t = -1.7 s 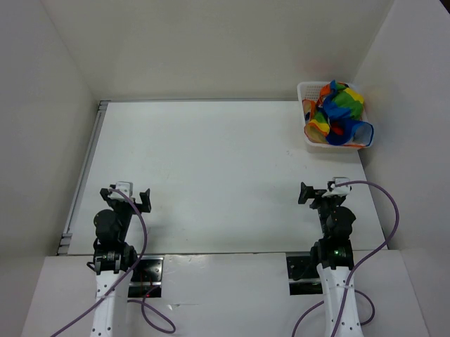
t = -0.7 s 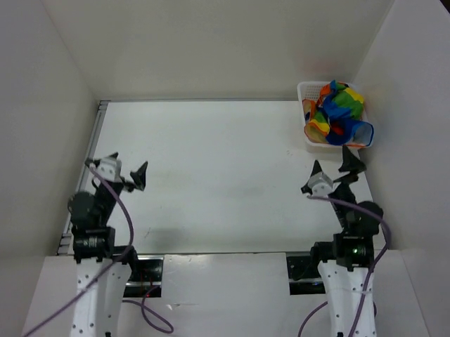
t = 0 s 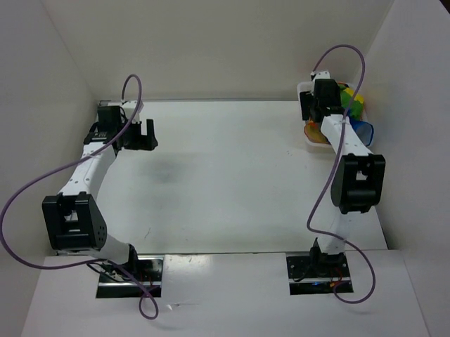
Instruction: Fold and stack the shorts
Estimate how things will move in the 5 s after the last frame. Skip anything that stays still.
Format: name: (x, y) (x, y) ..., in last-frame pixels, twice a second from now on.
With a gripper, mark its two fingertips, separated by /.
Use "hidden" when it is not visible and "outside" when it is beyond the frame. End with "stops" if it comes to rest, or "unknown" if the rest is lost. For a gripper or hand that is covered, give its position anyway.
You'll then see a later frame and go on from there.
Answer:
rainbow striped shorts: (337, 117) (337, 117) (336, 113) (337, 93) (336, 73) (296, 87) (229, 148) (224, 150) (224, 152) (223, 151) (221, 149)
robot's left gripper: (136, 142)/(157, 143) (138, 150)/(159, 151) (139, 148)/(159, 149) (140, 146)/(160, 148) (139, 132)/(160, 136) (125, 127)/(149, 130) (126, 127)/(149, 129) (164, 168)/(183, 174) (178, 179)/(195, 188) (189, 186)/(189, 186) (160, 115)/(160, 115)
robot's right gripper: (311, 113)/(333, 110) (324, 113)/(341, 113) (335, 118)/(336, 118) (341, 91)/(341, 91) outside outside (239, 80)/(258, 86) (251, 123)/(271, 123) (235, 142)/(253, 140) (235, 146)/(240, 146) (243, 160)/(243, 160)

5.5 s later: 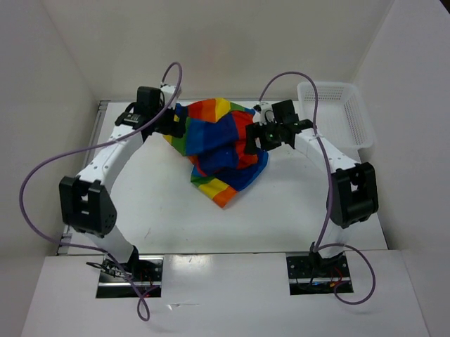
rainbow striped shorts: (219, 146) (215, 146) (215, 146) (216, 143) (218, 140) (219, 136) (220, 137) (221, 137) (220, 122) (212, 101) (205, 111)
robot's left gripper: (164, 124)/(186, 130) (180, 159)/(198, 170) (185, 191)/(202, 200) (198, 185)/(212, 193) (205, 180)/(205, 180) (161, 146)/(163, 147) (161, 159)/(181, 164) (170, 168)/(187, 171) (187, 165)/(187, 165) (128, 43)/(128, 43) (141, 145)/(141, 145)
robot's right gripper: (244, 152)/(260, 148) (243, 161)/(258, 160) (244, 158)/(244, 158) (243, 152)/(243, 152) (243, 146)/(243, 146) (249, 133)/(249, 133) (251, 137)/(251, 137) (253, 139)/(253, 139) (254, 134)/(254, 134) (271, 43)/(271, 43) (256, 140)/(256, 140)

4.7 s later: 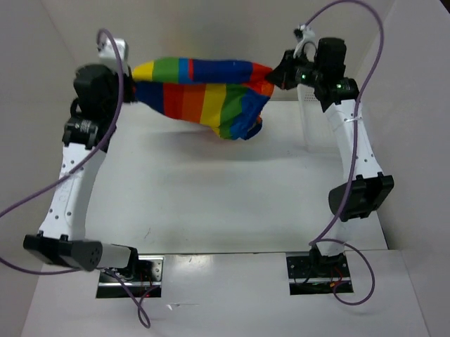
rainbow striped shorts: (207, 94) (203, 121) (203, 135) (206, 144) (204, 154) (204, 156) (204, 156) (204, 156) (201, 154) stops
robot's left gripper: (131, 80)/(131, 80) (128, 117)/(128, 117) (86, 84)/(86, 84) (139, 79)/(139, 79) (142, 94)/(164, 97) (150, 165)/(171, 170) (156, 174)/(176, 178) (169, 176)/(169, 176) (147, 138)/(147, 138) (131, 145)/(153, 146) (141, 185)/(162, 185)
robot's right gripper: (266, 77)/(266, 77) (262, 112)/(262, 112) (299, 81)/(299, 81) (273, 97)/(273, 97) (274, 87)/(291, 90) (269, 139)/(280, 138) (260, 152)/(275, 150) (265, 156)/(265, 156) (266, 180)/(266, 180) (268, 158)/(281, 157) (257, 176)/(270, 164)

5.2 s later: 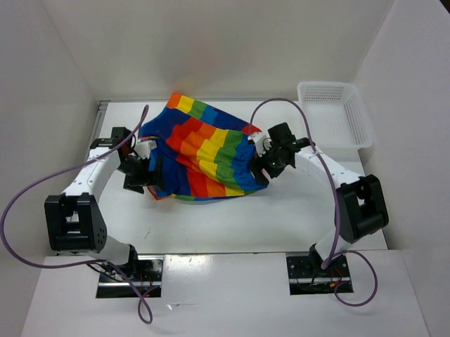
rainbow striped shorts: (200, 153) (200, 153) (198, 151) (196, 166) (192, 178) (192, 178) (194, 170) (191, 158) stops
robot's left gripper: (145, 192)/(165, 191) (162, 196)/(166, 195) (150, 180)/(150, 180) (132, 212)/(132, 212) (130, 223)/(130, 223) (129, 223)/(129, 223) (130, 220)/(130, 220) (132, 214)/(132, 214) (136, 213)/(136, 213) (136, 212)/(136, 212) (132, 202)/(132, 202)
robot's right gripper: (257, 183)/(270, 171) (254, 185)/(267, 173) (260, 185)/(260, 185) (262, 193)/(264, 193) (259, 157)/(273, 153) (248, 153)/(263, 150) (257, 128)/(257, 128) (245, 116)/(264, 115) (260, 163)/(276, 163) (248, 176)/(263, 181) (251, 176)/(251, 176)

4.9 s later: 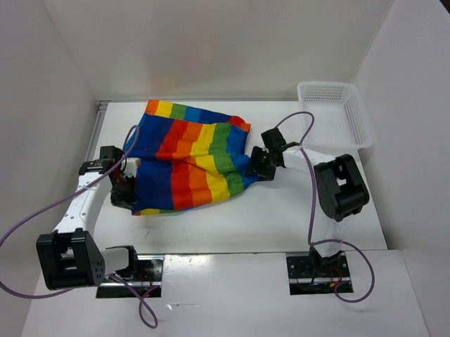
robot's left gripper: (135, 208)/(135, 208) (129, 188)/(129, 188) (129, 133)/(129, 133) (140, 121)/(140, 121) (147, 119)/(147, 119) (153, 121)/(155, 121) (152, 119)/(161, 119) (140, 121)/(159, 121) (149, 132)/(166, 132) (164, 130)/(166, 130) (159, 117)/(159, 117)
robot's right gripper: (246, 174)/(258, 179) (258, 179)/(258, 179) (264, 177)/(264, 177) (255, 160)/(255, 160) (246, 139)/(260, 138) (213, 139)/(213, 139) (217, 145)/(217, 145) (211, 133)/(226, 124) (241, 139)/(258, 136) (239, 164)/(252, 164) (246, 156)/(246, 156)

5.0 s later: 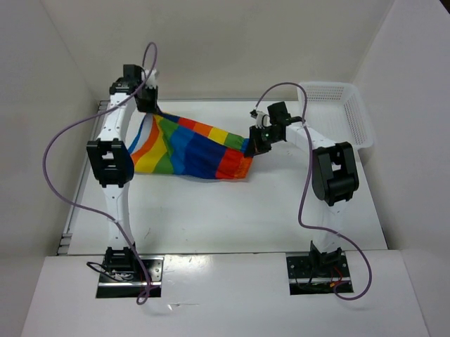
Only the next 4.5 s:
rainbow striped shorts: (186, 148) (182, 133) (181, 133) (181, 132) (182, 132) (187, 136) (202, 153) (218, 164) stops
robot's left gripper: (158, 112)/(158, 112) (155, 96)/(155, 96) (149, 101)/(168, 103) (122, 93)/(144, 93) (128, 144)/(146, 141) (134, 157)/(134, 157) (137, 166)/(137, 166) (142, 169)/(156, 165) (172, 138)/(187, 138) (186, 134)/(189, 134)
robot's right gripper: (245, 156)/(245, 156) (237, 147)/(237, 147) (237, 131)/(253, 135) (233, 132)/(246, 134) (237, 134)/(237, 134) (242, 138)/(242, 138) (269, 155)/(269, 155) (276, 156)/(290, 156) (270, 155)/(289, 151) (243, 138)/(258, 127)

